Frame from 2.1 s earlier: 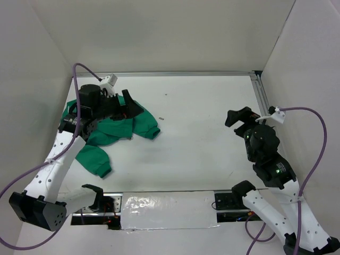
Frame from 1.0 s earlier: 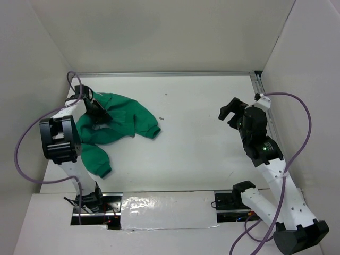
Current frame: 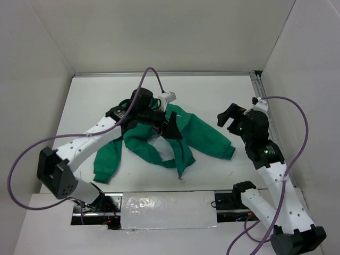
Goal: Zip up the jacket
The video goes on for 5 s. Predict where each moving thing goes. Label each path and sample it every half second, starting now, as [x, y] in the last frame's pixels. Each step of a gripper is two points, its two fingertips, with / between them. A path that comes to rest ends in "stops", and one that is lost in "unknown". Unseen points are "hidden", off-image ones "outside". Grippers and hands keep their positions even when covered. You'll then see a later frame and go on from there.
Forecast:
green jacket: [159, 136] [159, 136] [158, 135] [159, 133] [167, 113] [168, 127] [170, 153] [174, 157] [173, 154] [183, 114] [179, 146]
robot's left gripper: [172, 130]/[182, 136] [128, 102]/[142, 98] [126, 111]/[139, 107] [135, 109]/[135, 109] [143, 83]/[143, 83] [117, 91]/[117, 91] [156, 114]/[156, 114] [156, 112]/[156, 112] [154, 109]/[154, 109] [149, 91]/[149, 91] [119, 97]/[119, 97]
robot's right gripper: [219, 115]/[236, 122] [190, 105]/[207, 107] [162, 104]/[177, 102] [168, 110]/[168, 110] [187, 84]/[187, 84] [221, 103]/[221, 102] [192, 135]/[210, 135] [196, 121]/[213, 123] [202, 124]/[202, 124] [230, 95]/[230, 95] [243, 106]/[243, 106]

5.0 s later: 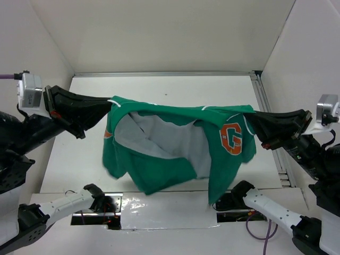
green jacket: [180, 146] [175, 141] [177, 141] [177, 141] [175, 137] [168, 134] stops
robot's left gripper: [117, 98]/[117, 98] [141, 88]/[156, 87] [143, 111]/[158, 110] [157, 154]/[172, 153] [149, 154]/[163, 151] [139, 149]/[152, 145] [145, 149]/[158, 146] [144, 152]/[157, 150] [144, 152]/[157, 149] [145, 152]/[158, 150] [150, 153]/[163, 152]
robot's right gripper: [244, 107]/[244, 107] [202, 101]/[204, 101] [190, 112]/[207, 115] [185, 157]/[201, 159] [203, 147]/[203, 147] [196, 143]/[205, 144] [177, 151]/[193, 152] [177, 158]/[191, 161] [180, 160]/[189, 162] [181, 161]/[184, 162] [185, 158]/[185, 158]

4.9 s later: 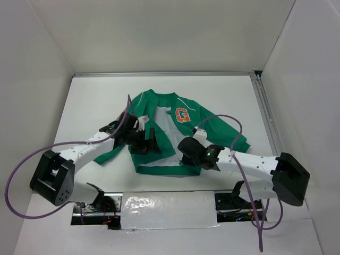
robot's left gripper: [147, 154]/[160, 152] [159, 153]/[174, 151] [163, 157]/[178, 156] [162, 155]/[177, 150] [163, 155]/[174, 151] [163, 155]/[177, 151] [164, 155]/[175, 152] [168, 154]/[169, 153] [168, 149]/[170, 148] [153, 148]/[155, 147] [160, 150]/[160, 150]
robot's right gripper: [184, 159]/[184, 159] [189, 163]/[190, 163] [191, 162]/[193, 162] [190, 161]/[193, 162] [192, 160]/[194, 160] [193, 159]/[195, 160] [193, 158]/[195, 159] [194, 160]/[197, 160] [198, 160]/[198, 160] [201, 157]/[201, 157] [192, 152]/[193, 152]

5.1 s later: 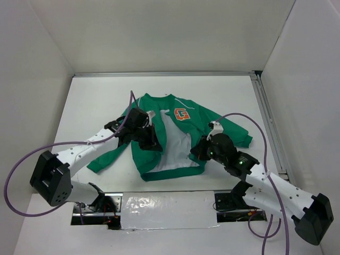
robot's left gripper: [162, 149]/[162, 149] [172, 144]/[172, 144] [173, 148]/[173, 148] [176, 146]/[176, 146] stops
robot's right gripper: [191, 150]/[192, 150] [182, 151]/[183, 151] [181, 150]/[181, 150] stops

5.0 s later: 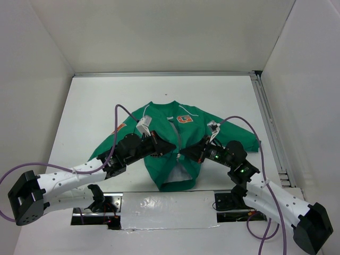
robot's left gripper: [175, 145]/[175, 145] [176, 146]/[176, 146] [177, 147]/[177, 147] [176, 148]/[176, 148] [174, 150]/[179, 151] [175, 150]/[179, 151] [177, 152]/[180, 153] [178, 153]/[181, 154] [176, 153]/[177, 153] [177, 155]/[177, 155] [176, 158]/[176, 158]

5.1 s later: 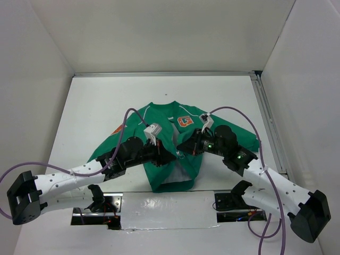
robot's left gripper: [176, 157]/[176, 157] [175, 155]/[175, 155] [175, 153]/[175, 153] [175, 152]/[175, 152] [175, 152]/[175, 152] [175, 152]/[175, 152] [175, 152]/[175, 152] [176, 152]/[176, 152] [177, 149]/[177, 149] stops
robot's right gripper: [178, 146]/[178, 146] [178, 147]/[184, 145] [180, 156]/[185, 155] [177, 154]/[181, 153] [177, 154]/[180, 154] [179, 157]/[179, 157] [178, 159]/[180, 158] [175, 157]/[178, 155] [175, 159]/[179, 158] [173, 155]/[177, 154] [176, 152]/[179, 152]

